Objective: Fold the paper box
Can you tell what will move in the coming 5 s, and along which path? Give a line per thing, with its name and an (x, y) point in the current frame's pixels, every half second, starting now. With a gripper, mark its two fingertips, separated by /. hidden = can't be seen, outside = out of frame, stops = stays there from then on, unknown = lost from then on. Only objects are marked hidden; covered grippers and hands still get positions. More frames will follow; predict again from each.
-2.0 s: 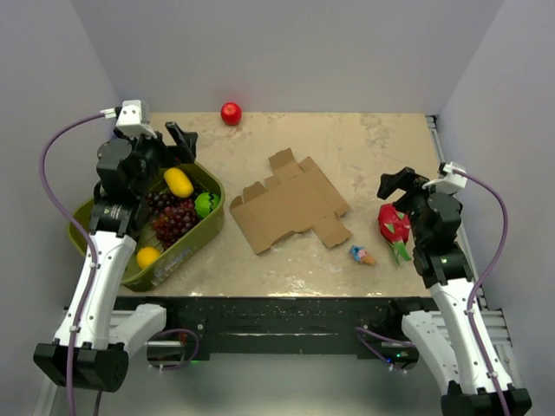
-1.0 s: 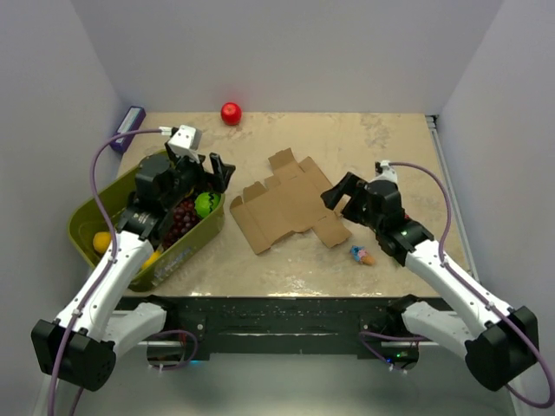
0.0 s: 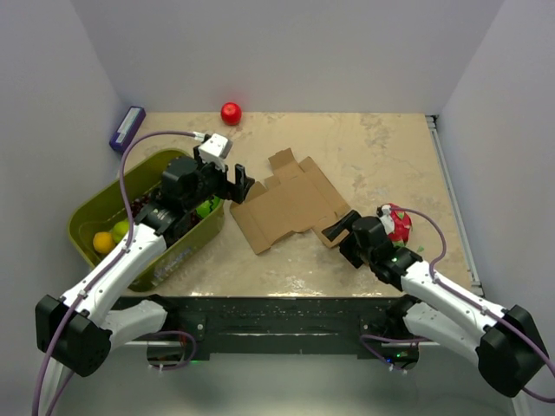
brown cardboard box blank: (290, 203) (290, 203) (288, 202) (282, 197) (293, 190) (291, 192) (282, 202) (278, 208) stops
robot's left gripper: (228, 167)/(253, 180) (229, 167)/(255, 180) (238, 172)/(262, 186) (244, 177)/(267, 193) (244, 136)/(269, 155) (235, 143)/(251, 160) (236, 142)/(251, 160) (230, 141)/(245, 158) (239, 149)/(248, 162) stops
robot's right gripper: (324, 231)/(340, 249) (322, 231)/(337, 249) (328, 229)/(333, 235) (331, 213)/(331, 213) (331, 188)/(331, 188) (332, 195)/(332, 195) (323, 210)/(323, 210) stops

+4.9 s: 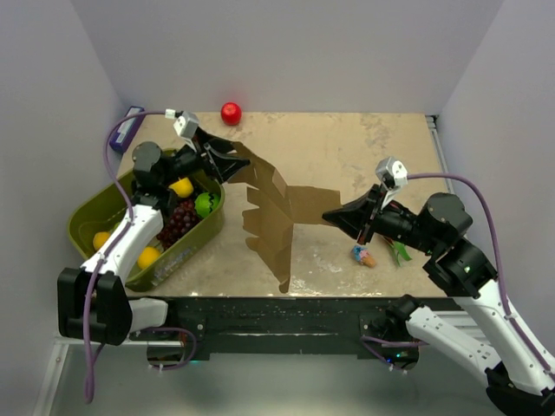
brown cardboard box blank: (277, 208) (281, 208) (283, 210) (286, 218) (285, 221) (292, 233) (296, 235) (295, 240) (306, 239) (312, 237) (312, 237)
robot's left gripper: (238, 145)/(249, 160) (244, 153)/(245, 155) (254, 161)/(254, 161) (260, 176)/(260, 176) (256, 179)/(256, 179) (264, 193)/(264, 193) (269, 195)/(269, 195) (268, 199)/(268, 199) (255, 199)/(275, 211) (283, 242)/(294, 252) (278, 249)/(284, 254)
robot's right gripper: (324, 212)/(324, 212) (324, 211)/(324, 211) (329, 205)/(331, 204) (328, 202)/(355, 208) (306, 197)/(319, 212) (302, 180)/(308, 201) (307, 184)/(310, 205) (306, 197)/(307, 202) (306, 202)/(306, 203) (307, 202)/(307, 202) (310, 203)/(310, 203)

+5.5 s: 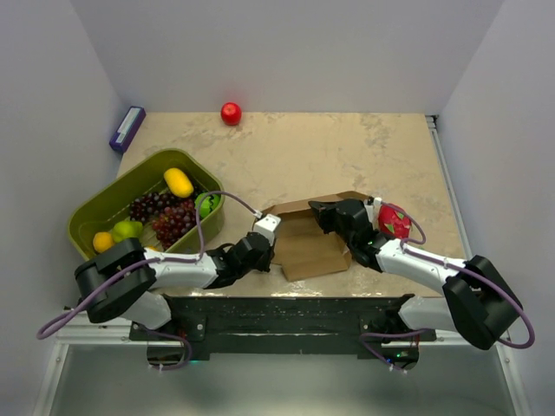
robot's left gripper: (271, 252)/(274, 253) (267, 250)/(274, 253) (264, 231)/(279, 235) (265, 234)/(278, 237) (273, 230)/(282, 233) (286, 230)/(294, 233) (287, 231)/(300, 237) (274, 220)/(290, 228) (279, 223)/(291, 228) (289, 222)/(299, 227) (293, 218)/(303, 224)
robot's right gripper: (310, 203)/(310, 203) (313, 203)/(313, 204) (315, 204)/(315, 205) (316, 204)/(316, 204) (318, 206)/(318, 206) (317, 207)/(317, 207) (318, 209)/(318, 209) stops

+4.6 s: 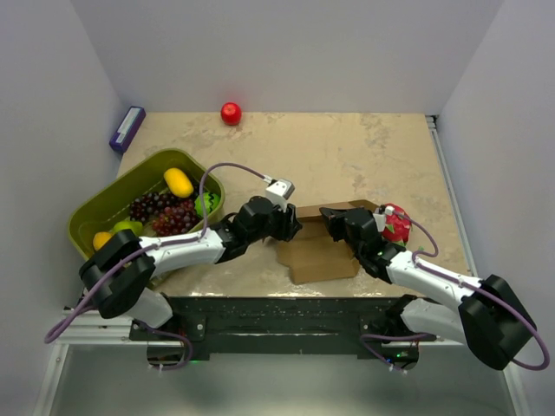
robot's left gripper: (292, 220)/(301, 225) (288, 219)/(302, 226) (270, 229)/(279, 234) (270, 232)/(275, 234) (277, 230)/(282, 232) (288, 231)/(292, 233) (281, 219)/(301, 229) (250, 200)/(276, 208) (249, 202)/(273, 207) (257, 217)/(280, 225) (253, 231)/(276, 239)

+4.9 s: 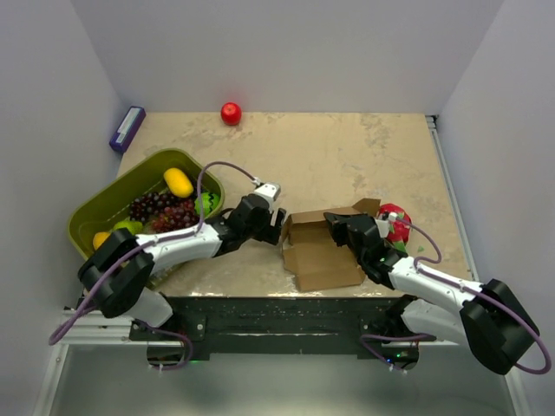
robot's left gripper: (258, 223)/(280, 232) (254, 250)/(276, 257) (261, 250)/(284, 256) (267, 250)/(285, 256) (269, 249)/(285, 256) (273, 243)/(280, 247) (286, 240)/(287, 240) (289, 248)/(293, 250) (285, 244)/(306, 257) (272, 210)/(295, 217) (281, 213)/(301, 219)

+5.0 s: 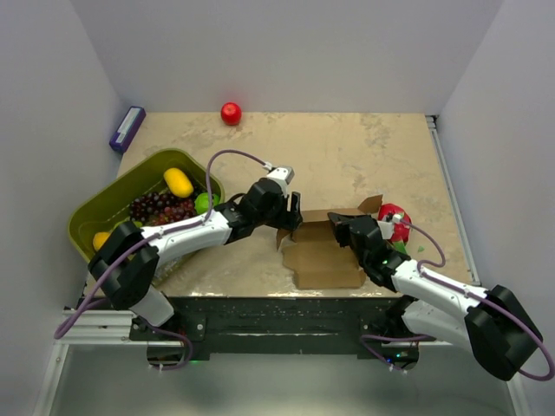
brown cardboard box blank: (328, 242) (330, 244) (335, 248) (334, 248) (333, 243) (329, 234) (326, 235) (326, 235) (326, 235) (324, 229) (320, 208)
robot's left gripper: (282, 214)/(301, 219) (292, 218)/(302, 221) (295, 219)/(302, 221) (296, 219)/(301, 220) (292, 215)/(296, 216) (288, 219)/(292, 221) (285, 217)/(295, 222) (279, 212)/(298, 221) (282, 222)/(294, 228) (285, 219)/(285, 219) (284, 199)/(284, 199)
robot's right gripper: (330, 214)/(330, 215) (329, 215)/(329, 215) (328, 215)/(328, 215) (331, 215)/(332, 218) (333, 212)/(340, 224) (324, 211)/(335, 226) (322, 215)/(335, 228) (326, 223)/(340, 237) (327, 225)/(341, 238) (322, 221)/(337, 235) (307, 199)/(319, 215)

